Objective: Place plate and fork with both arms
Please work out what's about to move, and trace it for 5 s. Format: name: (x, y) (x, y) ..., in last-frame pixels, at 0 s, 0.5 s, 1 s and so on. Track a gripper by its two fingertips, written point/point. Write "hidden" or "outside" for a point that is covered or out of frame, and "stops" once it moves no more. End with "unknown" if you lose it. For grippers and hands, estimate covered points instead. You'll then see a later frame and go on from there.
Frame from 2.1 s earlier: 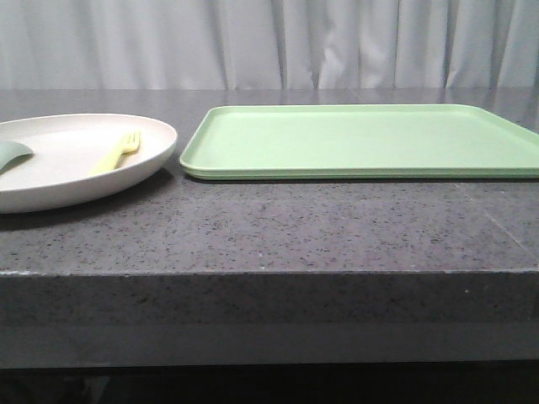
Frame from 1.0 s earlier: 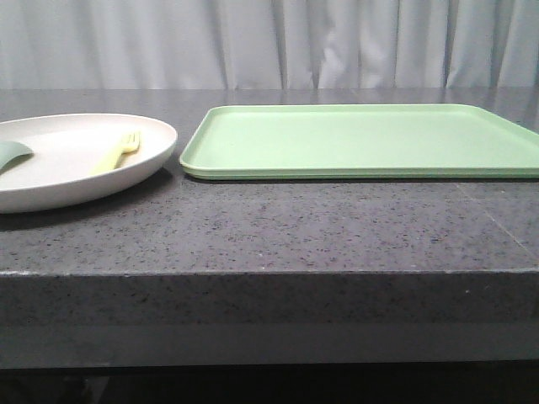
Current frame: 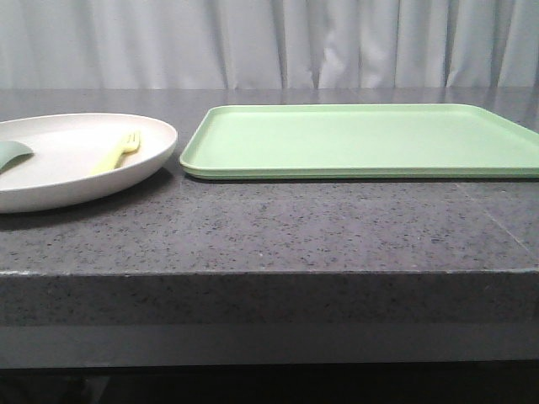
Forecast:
cream round plate: (74, 161) (74, 161) (74, 161) (74, 161) (74, 161) (74, 161) (69, 161) (71, 155) (85, 91) (215, 94) (353, 102)
yellow plastic fork: (115, 154) (115, 154) (115, 154) (115, 154) (115, 154) (115, 154) (103, 154) (100, 156) (130, 92) (260, 96) (397, 106)
grey-green spoon: (7, 157) (7, 157) (7, 157) (7, 157) (7, 157) (7, 157) (3, 152) (4, 140) (20, 87) (154, 91) (297, 99)
robot's left gripper: outside outside outside outside outside outside outside outside outside (82, 44)/(84, 43) (255, 94)/(257, 93)

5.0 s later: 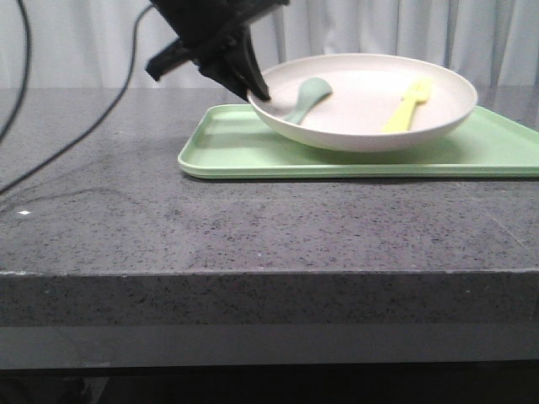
cream round plate: (363, 103) (365, 112) (367, 121) (369, 128) stops
yellow plastic fork: (407, 107) (409, 115) (410, 124) (412, 130) (412, 130) (412, 130) (412, 130) (412, 130) (412, 130) (412, 130) (403, 125)
grey-green spoon: (307, 99) (311, 108) (315, 117) (318, 125) stops
robot's left gripper: (260, 98)/(262, 97) (266, 120)/(269, 119) (256, 57)/(287, 38) outside (171, 24)/(171, 24) outside outside outside stops
robot's right gripper: outside outside outside outside outside outside outside (436, 29)/(490, 44) (385, 104)/(427, 114) (383, 124)/(425, 133) (400, 129)/(409, 130)

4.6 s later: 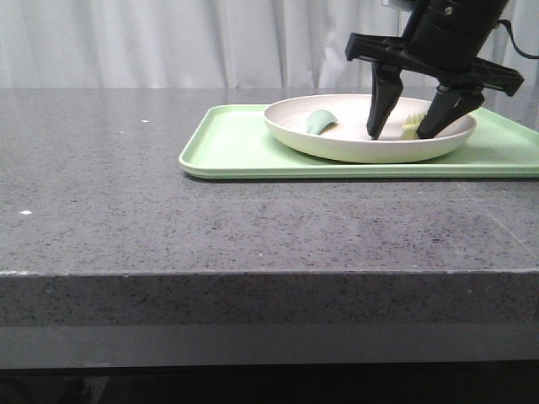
yellow plastic fork: (412, 130) (402, 123) (471, 114) (509, 122) (504, 143) stops
robot's right gripper: (383, 124)/(424, 133) (400, 125)/(408, 127) (497, 54)/(507, 55) (510, 132)/(520, 132) (512, 94)/outside outside outside outside outside stops

